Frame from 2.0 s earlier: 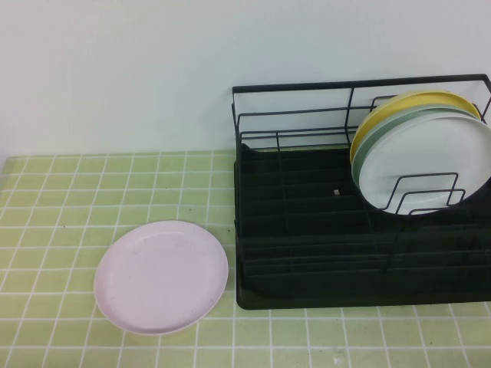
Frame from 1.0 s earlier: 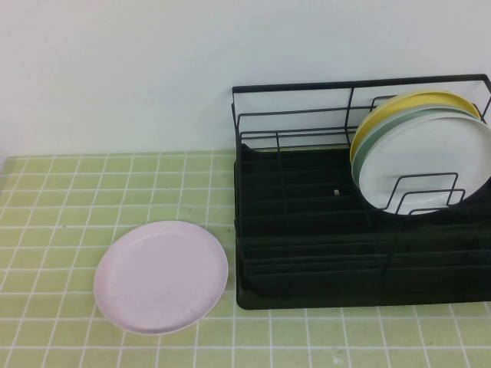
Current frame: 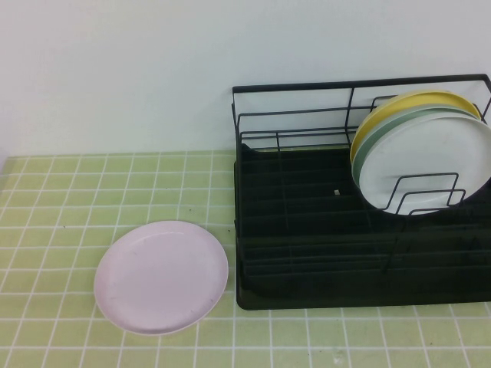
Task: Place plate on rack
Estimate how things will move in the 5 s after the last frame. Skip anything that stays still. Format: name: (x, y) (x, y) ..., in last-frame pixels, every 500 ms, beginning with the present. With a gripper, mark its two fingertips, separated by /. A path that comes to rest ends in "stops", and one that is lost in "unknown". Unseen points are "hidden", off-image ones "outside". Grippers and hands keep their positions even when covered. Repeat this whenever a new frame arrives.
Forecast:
pink plate: (161, 278) (161, 278) (161, 278) (161, 278) (161, 278) (161, 278) (161, 278) (162, 278) (165, 278) (155, 267) (179, 220)
left gripper: outside outside outside (64, 239)/(37, 257) (94, 242)/(71, 244) (110, 264)/(82, 270) (119, 273)/(89, 279) (120, 273)/(93, 278) (114, 277)/(98, 279) (99, 264)/(88, 264) (111, 205)/(102, 205)

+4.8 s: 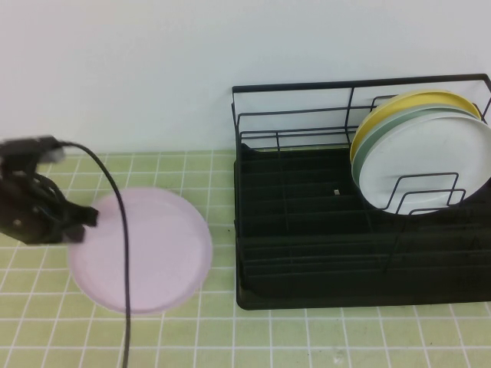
pink plate: (140, 251) (237, 175) (334, 99) (390, 100) (437, 119) (469, 106) (485, 44) (481, 40) (465, 89) (451, 134) (444, 158)
left gripper: (81, 239)/(72, 240) (155, 155)/(146, 153) (229, 71)/(220, 65) (281, 61)/(270, 54) (328, 71)/(315, 61) (383, 84)/(338, 52) (334, 75)/(303, 19) (243, 95)/(224, 40) (173, 149)/(136, 104) (117, 192)/(64, 156) (127, 193)/(76, 155)
right gripper: outside outside outside outside outside outside outside outside outside (486, 113)/(488, 107) (474, 136)/(477, 129)

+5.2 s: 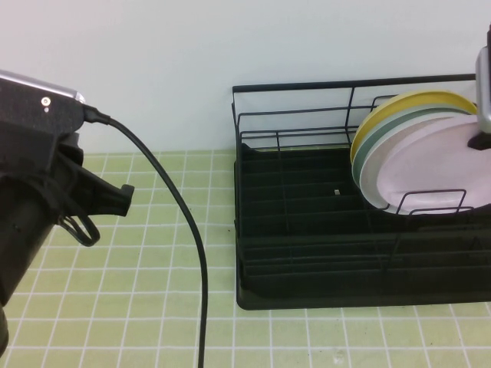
pink plate: (441, 166) (430, 182) stops
left gripper: (132, 193)/(81, 155) (149, 195)/(101, 153) (129, 186)/(78, 146) outside outside outside outside outside outside outside outside
right gripper: (469, 144)/(473, 136) (460, 153)/(463, 126) (460, 146)/(466, 117) outside outside outside outside outside outside outside outside

